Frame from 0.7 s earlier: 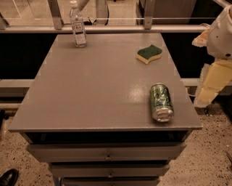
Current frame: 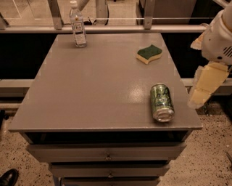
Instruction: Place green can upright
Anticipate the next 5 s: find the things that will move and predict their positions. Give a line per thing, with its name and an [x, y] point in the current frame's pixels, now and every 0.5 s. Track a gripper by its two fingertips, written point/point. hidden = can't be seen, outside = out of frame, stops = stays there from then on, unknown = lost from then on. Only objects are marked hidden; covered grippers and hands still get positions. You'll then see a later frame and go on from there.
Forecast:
green can: [162, 103] [162, 103] [162, 103] [162, 103] [162, 103] [162, 103] [161, 103] [159, 101] [156, 94] [145, 78] [132, 62]
robot gripper: [192, 106]/[192, 46] [173, 106]/[186, 53] [153, 106]/[179, 59] [145, 105]/[183, 71] [138, 104]/[189, 84] [133, 102]/[184, 86] [138, 102]/[176, 90] [143, 99]/[168, 90] [141, 92]/[162, 83] [129, 74]/[146, 66] [117, 55]/[125, 49]

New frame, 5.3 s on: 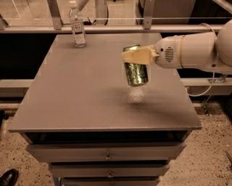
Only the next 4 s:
green can: [136, 65] [130, 65] [129, 67] [130, 72] [132, 77] [134, 82] [137, 85] [140, 86] [140, 86]
robot gripper: [123, 57]/[129, 50] [117, 58]/[125, 50] [117, 61]/[125, 51] [118, 67]/[127, 55] [121, 75]/[130, 60] [124, 81]/[133, 64] [128, 88]/[137, 67] [137, 95]/[147, 67] [155, 101]/[169, 61]

